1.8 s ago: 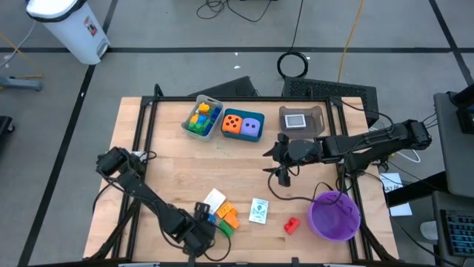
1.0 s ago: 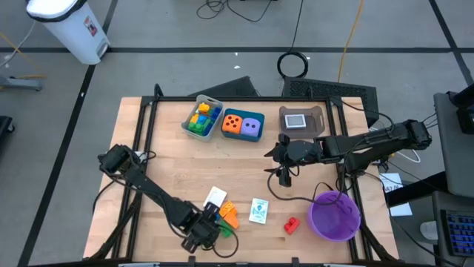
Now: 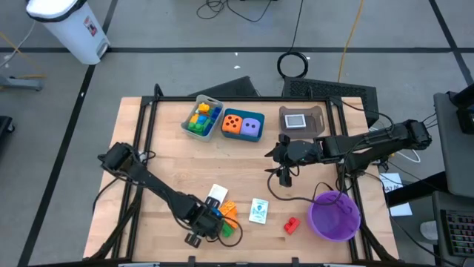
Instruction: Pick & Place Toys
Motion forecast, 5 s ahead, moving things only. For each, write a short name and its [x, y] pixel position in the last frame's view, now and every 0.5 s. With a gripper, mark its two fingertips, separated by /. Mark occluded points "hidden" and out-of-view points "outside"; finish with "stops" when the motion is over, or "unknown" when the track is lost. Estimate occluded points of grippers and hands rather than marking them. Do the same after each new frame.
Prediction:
robot's left gripper: [211, 223]/[208, 230] [212, 186]/[211, 193] [206, 121]/[210, 126] [201, 112]/[206, 116] [195, 108]/[201, 110] [193, 107]/[200, 110] [193, 111]/[201, 115] [181, 120]/[187, 126] [183, 127]/[189, 132] [208, 160]/[211, 169] [208, 191]/[214, 198]
robot's right gripper: [265, 170]/[265, 157] [264, 170]/[264, 156] [263, 169]/[264, 156] [262, 163]/[264, 151] [262, 162]/[264, 149] [262, 162]/[264, 150] [262, 162]/[264, 150] [262, 162]/[264, 150] [257, 159]/[259, 147] stops

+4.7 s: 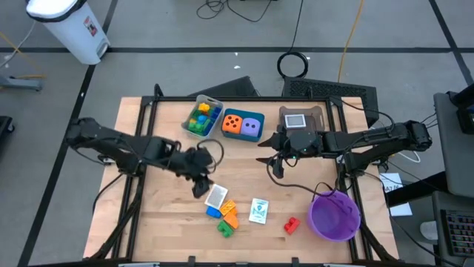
robot's left gripper: [210, 173]/[214, 182] [214, 198]/[221, 203] [222, 203]/[231, 205] [225, 202]/[229, 204] [226, 198]/[229, 200] [221, 193]/[225, 195] [215, 194]/[223, 198] [214, 191]/[230, 200] [215, 191]/[232, 199] [211, 188]/[227, 199] [209, 187]/[225, 196]
robot's right gripper: [256, 159]/[258, 146] [256, 159]/[258, 147] [261, 180]/[259, 169] [267, 188]/[264, 175] stops

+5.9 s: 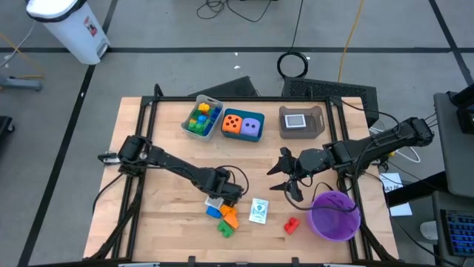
white card box: [216, 198] [216, 198] [216, 198] [218, 192] [225, 162] [232, 132] [252, 108] [262, 104] stops
robot's left gripper: [209, 187]/[225, 197] [208, 189]/[224, 198] [207, 189]/[224, 198] [209, 191]/[222, 197] [214, 175]/[228, 180] [230, 126]/[241, 126] [248, 103]/[256, 101] [261, 103]/[266, 100] stops
robot's right gripper: [270, 188]/[267, 175] [270, 188]/[267, 175] [269, 188]/[267, 175] [269, 188]/[267, 175] [268, 187]/[265, 174] [258, 158]/[259, 143] [262, 134]/[270, 121] [264, 123]/[275, 113] [263, 117]/[274, 108] [264, 116]/[271, 110] [265, 115]/[268, 112]

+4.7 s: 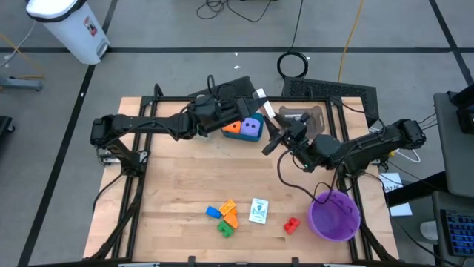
white card box: [264, 103] [264, 102] [275, 95] [294, 83] [312, 72] [301, 80] [284, 99] [284, 109] [290, 113] [292, 116] [293, 118]
robot's left gripper: [262, 101]/[267, 99] [262, 101]/[266, 98] [261, 101]/[266, 98] [262, 101]/[268, 102] [264, 102]/[266, 106] [264, 109]/[261, 117] [264, 117]/[259, 127] [264, 125]/[256, 134] [264, 129]/[256, 137] [264, 132]/[257, 140] [263, 135]/[258, 143]
robot's right gripper: [265, 115]/[270, 111] [266, 114]/[269, 111] [266, 113]/[269, 110] [273, 107]/[276, 105] [310, 84]/[314, 83] [300, 95]/[303, 93] [286, 108]/[288, 106] [292, 113]/[293, 112] [297, 113]/[299, 113] [298, 118]/[299, 118] [296, 117]/[298, 117]

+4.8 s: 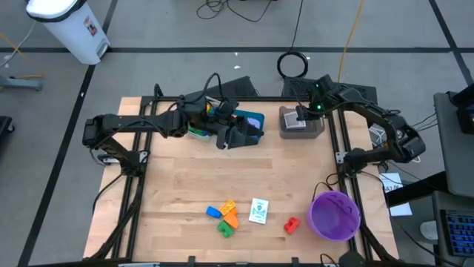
robot's left gripper: [264, 134]/[258, 142] [263, 134]/[259, 143] [263, 133]/[259, 142] [264, 133]/[259, 142] [264, 132]/[259, 141] [264, 135]/[262, 145] [247, 175]/[248, 189] [209, 188]/[207, 209] [212, 201]/[206, 221] [215, 204]/[209, 223] [215, 205]/[211, 220]
robot's right gripper: [297, 119]/[299, 119] [296, 117]/[297, 117] [296, 116]/[298, 116] [298, 111]/[303, 112] [301, 100]/[305, 101] [288, 104]/[291, 105] [273, 135]/[274, 132] [266, 162]/[267, 156] [261, 169]/[262, 164] stops

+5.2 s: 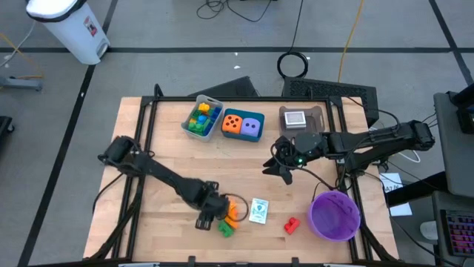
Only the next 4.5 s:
long blue block: hidden [200, 200] [181, 196] [178, 195] [178, 196] [178, 196] [178, 196] hidden hidden hidden
robot's left gripper: [214, 204]/[212, 215] [220, 186]/[220, 190] [199, 178]/[199, 187] [175, 186]/[179, 199] [174, 185]/[180, 199] [175, 185]/[181, 199] [173, 184]/[179, 198] [175, 186]/[181, 200] [176, 188]/[181, 198] [184, 189]/[189, 200]

